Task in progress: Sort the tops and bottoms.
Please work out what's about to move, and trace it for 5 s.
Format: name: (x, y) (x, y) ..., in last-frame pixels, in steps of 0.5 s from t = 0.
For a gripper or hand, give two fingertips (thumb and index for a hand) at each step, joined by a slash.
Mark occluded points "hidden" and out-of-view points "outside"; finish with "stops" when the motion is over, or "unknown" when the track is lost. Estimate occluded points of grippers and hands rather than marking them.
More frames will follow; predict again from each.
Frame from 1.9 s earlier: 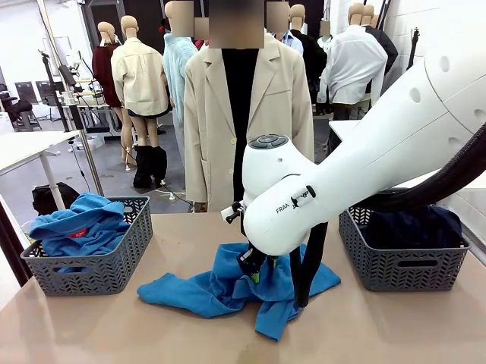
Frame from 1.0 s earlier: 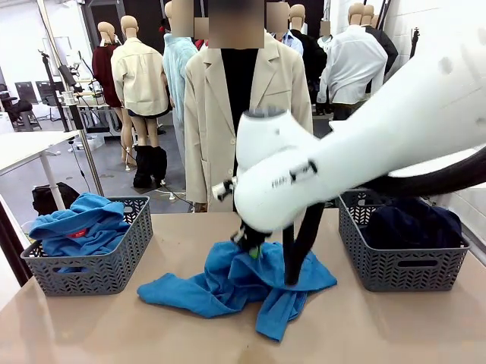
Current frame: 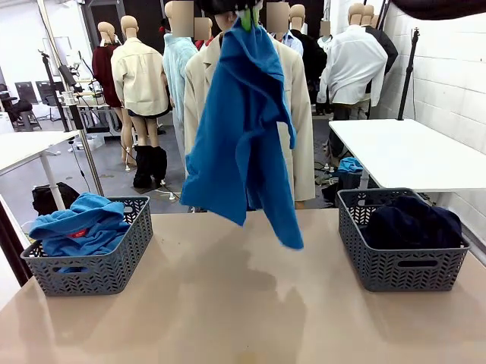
bright blue garment: (240, 136) (242, 144) (243, 140) (240, 135) (243, 144) (235, 156) (226, 168) (150, 176) (114, 180) stops
hand on the left: outside outside outside (105, 157)/(92, 161) (107, 156)/(95, 163) (109, 150)/(98, 158) (112, 143)/(101, 152) (111, 148)/(105, 153) outside outside outside
robot's right gripper: (252, 25)/(249, 26) outside outside outside outside outside (226, 35)/(223, 36) (145, 73)/(143, 72) (85, 61)/(83, 59) (96, 61)/(94, 59) (95, 62)/(93, 60)

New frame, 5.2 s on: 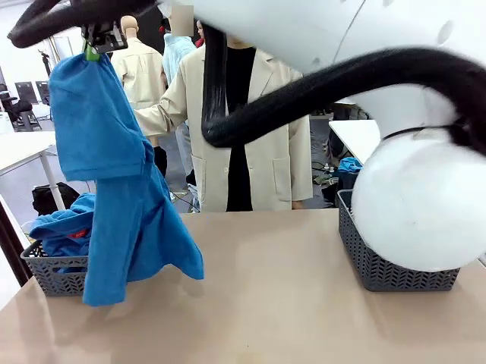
bright blue garment: (118, 180) (106, 162) (87, 142) (95, 193) (98, 224) (99, 230) (100, 227) (103, 224) stops
robot's right gripper: (94, 59)/(92, 57) (54, 19)/(53, 17) outside (65, 102)/(65, 100) (66, 192)/(66, 190) (80, 226)/(80, 224) (72, 212)/(72, 204) (75, 199)/(70, 175) (136, 143)/(104, 123) (259, 115)/(219, 115) (286, 119)/(243, 129)

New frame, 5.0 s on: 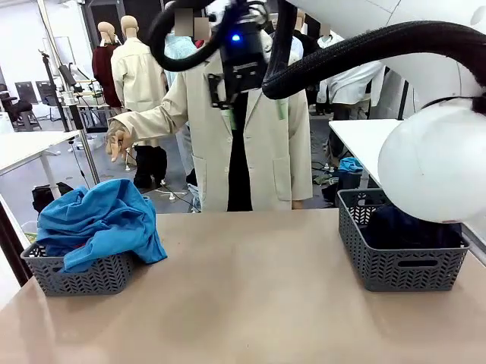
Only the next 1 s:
robot's left gripper: outside (70, 175)/(39, 168) (101, 176)/(73, 175)
robot's right gripper: (286, 119)/(243, 129) (387, 87)/(337, 94) (420, 138)/(365, 139)

